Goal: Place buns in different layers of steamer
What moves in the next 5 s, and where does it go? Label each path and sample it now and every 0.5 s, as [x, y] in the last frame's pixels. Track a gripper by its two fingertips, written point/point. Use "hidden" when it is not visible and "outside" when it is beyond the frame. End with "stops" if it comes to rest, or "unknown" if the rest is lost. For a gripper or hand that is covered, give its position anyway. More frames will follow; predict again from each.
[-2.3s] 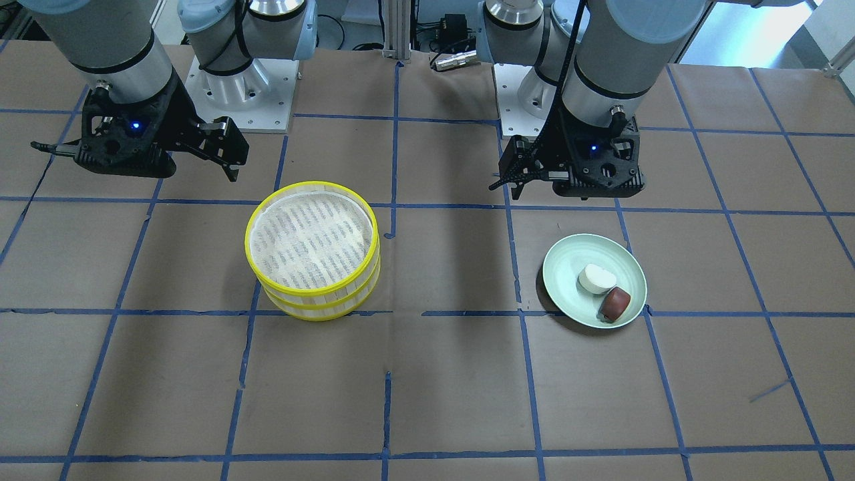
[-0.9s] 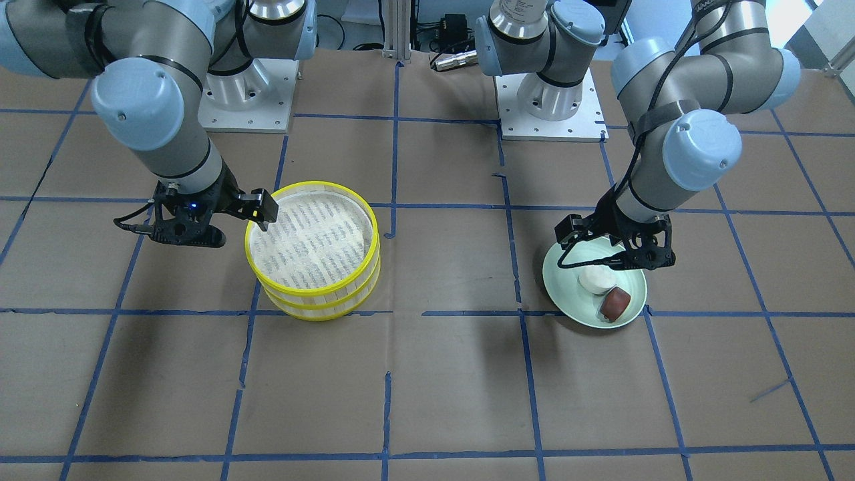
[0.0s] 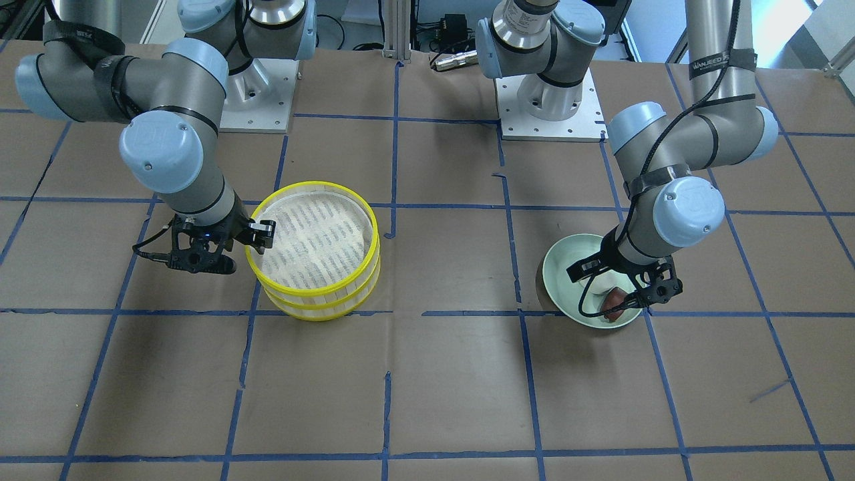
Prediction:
yellow-rimmed steamer layer: [313, 244] [312, 248] [305, 243] [290, 230] [257, 220] [228, 211] [206, 204] [206, 204] [207, 204] [234, 217] [263, 230]
white bun: [596, 278] [596, 278] [598, 281] [603, 285] [566, 283] [497, 279] [431, 274] [380, 262] [328, 249] hidden hidden
robot's left gripper: [613, 262]/[576, 276] [614, 261]/[578, 277] [609, 262]/[577, 279] [604, 266]/[578, 281] [596, 272]/[591, 274] [552, 278]/[547, 281] [405, 254]/[401, 255] [349, 235]/[334, 235] [393, 248]/[347, 253] [517, 286]/[473, 296] [623, 300]/[577, 298]
robot's right gripper: [264, 246]/[226, 242] [251, 242]/[246, 242] [248, 231]/[242, 231] [226, 219]/[220, 219] [180, 208]/[174, 207] [141, 195]/[135, 195] [136, 194]/[129, 194] [136, 194]/[129, 194] [138, 194]/[131, 194] [162, 200]/[156, 200] [209, 216]/[203, 216]

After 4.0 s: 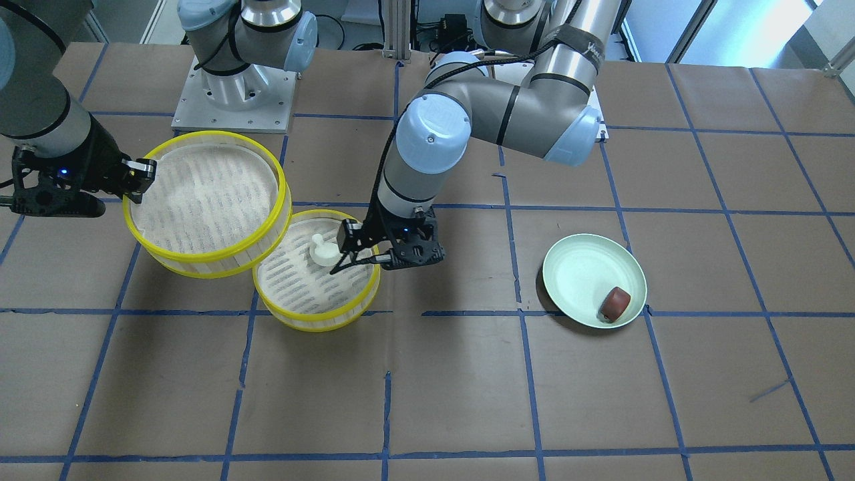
yellow-rimmed steamer layer: [207, 204] [236, 218] [265, 231] [292, 244] [297, 247] [302, 249] [305, 250] stops
robot's left gripper: [401, 251]/[355, 257] [525, 288]/[481, 296] [626, 300]/[581, 298] [637, 295]/[598, 290] [630, 293]/[597, 288] [618, 293]/[604, 290] [618, 290]/[613, 289] [619, 282]/[614, 281] [621, 281]/[615, 281] [621, 281]/[616, 281] [614, 278]/[609, 278]
robot's right gripper: [138, 194]/[132, 194] [166, 201]/[159, 201] [211, 217]/[206, 217] [231, 230]/[225, 229] [238, 235]/[233, 234] [244, 236]/[238, 235] [245, 238]/[240, 237] [253, 237]/[248, 236] [248, 241]/[243, 240] [252, 239]/[246, 238] [266, 239]/[226, 235]

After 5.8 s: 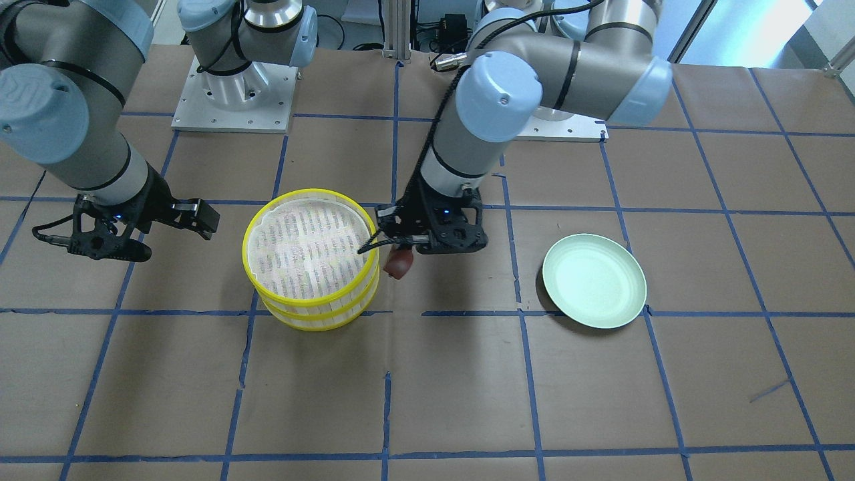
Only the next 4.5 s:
brown bun: [398, 262] [316, 244] [270, 234] stops
robot's left gripper: [408, 246]/[402, 246] [337, 226]/[325, 226] [368, 227]/[323, 230] [442, 210]/[386, 214] [570, 188]/[505, 185] [606, 186]/[540, 182] [587, 189]/[524, 185] stops
robot's right gripper: [207, 231]/[151, 224] [180, 212]/[119, 204] [182, 164]/[116, 157] [201, 162]/[133, 159] [220, 169]/[150, 168] stops

